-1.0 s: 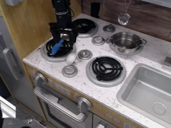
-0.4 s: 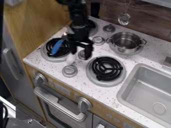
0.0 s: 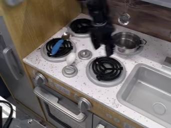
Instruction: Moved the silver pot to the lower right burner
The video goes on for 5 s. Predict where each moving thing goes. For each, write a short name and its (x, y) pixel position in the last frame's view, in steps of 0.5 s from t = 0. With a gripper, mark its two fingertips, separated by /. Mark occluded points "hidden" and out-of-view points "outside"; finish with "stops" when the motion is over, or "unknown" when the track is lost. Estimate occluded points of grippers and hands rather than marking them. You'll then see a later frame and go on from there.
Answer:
silver pot: (126, 42) (126, 42) (126, 42) (126, 42) (125, 40) (124, 39) (124, 39) (124, 39) (123, 38) (107, 43) (94, 58)
black robot gripper: (97, 49)/(109, 56) (116, 42)/(125, 50) (121, 44)/(131, 53) (128, 52)/(138, 62) (128, 51)/(138, 60) (132, 48)/(141, 56) (130, 45)/(137, 53) (129, 44)/(134, 50) (129, 46)/(131, 50) (116, 49)/(118, 53) (104, 64)/(106, 68)

